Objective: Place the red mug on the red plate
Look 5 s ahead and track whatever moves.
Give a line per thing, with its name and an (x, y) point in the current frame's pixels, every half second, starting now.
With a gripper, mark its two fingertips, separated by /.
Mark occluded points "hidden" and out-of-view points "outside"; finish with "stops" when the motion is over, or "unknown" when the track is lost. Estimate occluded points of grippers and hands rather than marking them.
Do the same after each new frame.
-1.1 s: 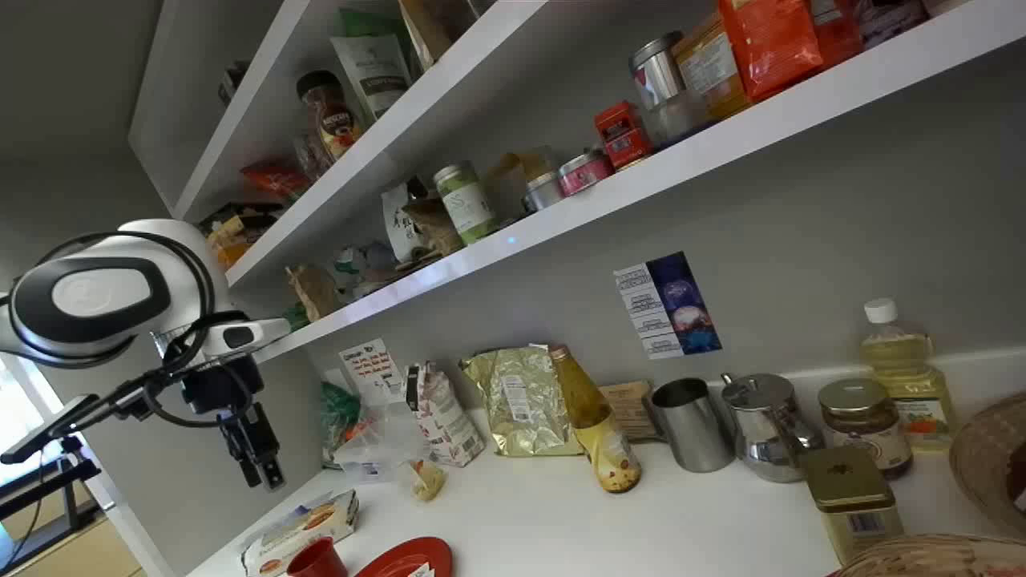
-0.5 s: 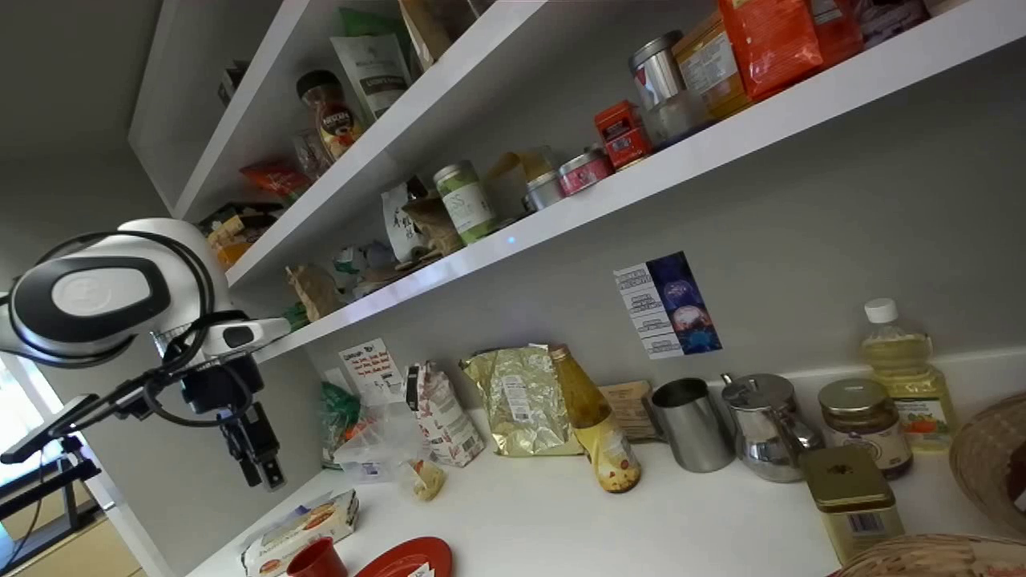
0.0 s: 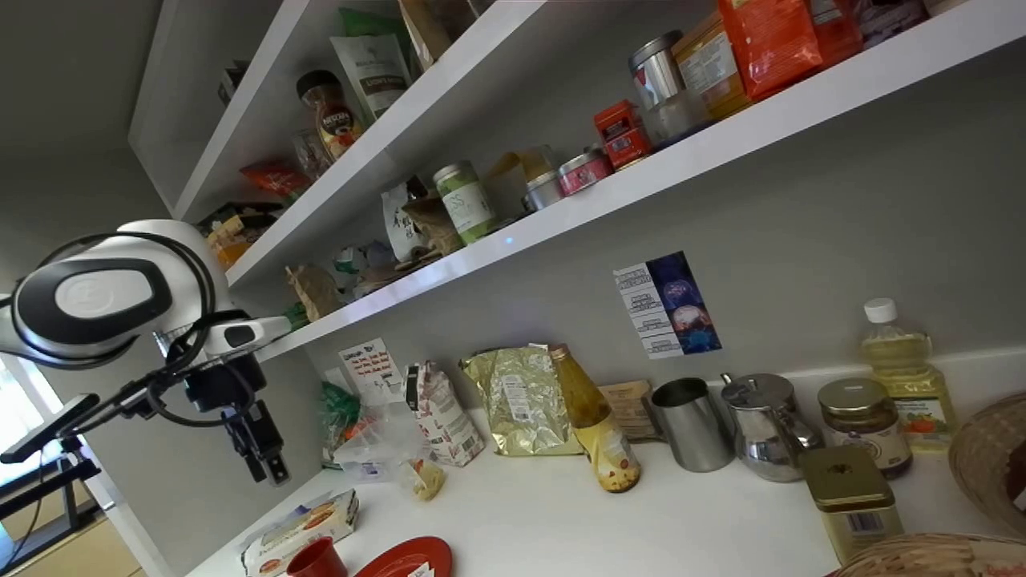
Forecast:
red mug: (317, 566) (317, 566) (317, 566) (317, 566) (317, 566) (317, 566) (317, 566) (317, 566) (318, 567) (320, 566) (337, 535)
gripper: (285, 484)/(268, 479) (321, 443)/(303, 440) (332, 453)/(311, 451) (332, 483)/(309, 481) (329, 511)/(306, 509) (325, 529)/(303, 528) (325, 536)/(303, 535) (331, 557)/(309, 556) (331, 566)/(316, 566) (326, 567)/(324, 567) (337, 535)/(335, 535)

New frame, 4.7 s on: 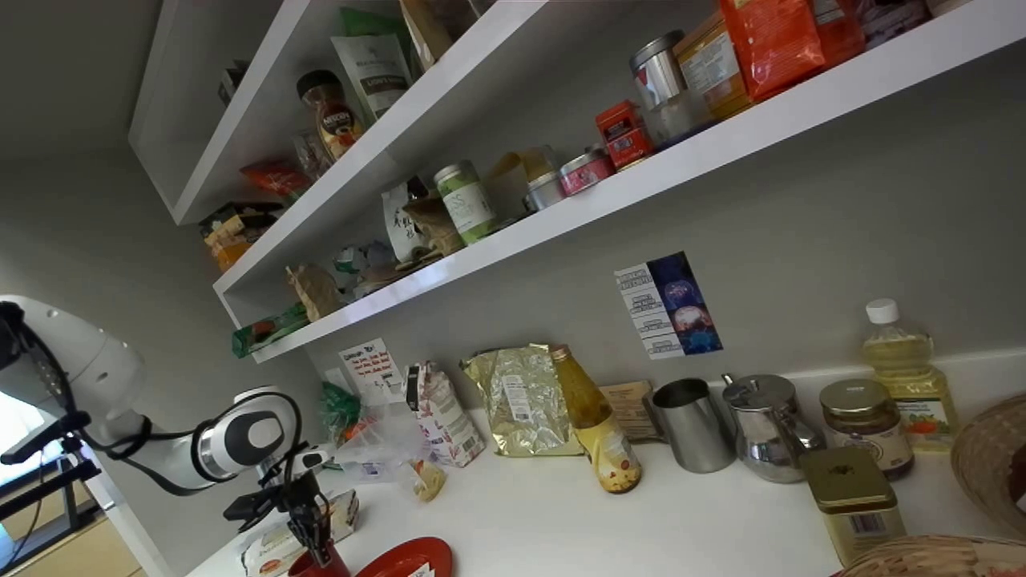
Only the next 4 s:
red mug: (321, 566) (345, 520) (363, 504) (384, 516) (378, 538) (365, 560) (357, 569) stops
gripper: (327, 565)/(325, 565) (344, 511)/(342, 511) (360, 490)/(359, 490) (380, 506)/(378, 506) (392, 512)/(390, 512) (362, 555)/(360, 554) (358, 564)/(357, 563) (361, 566)/(352, 562) (363, 557)/(347, 551)

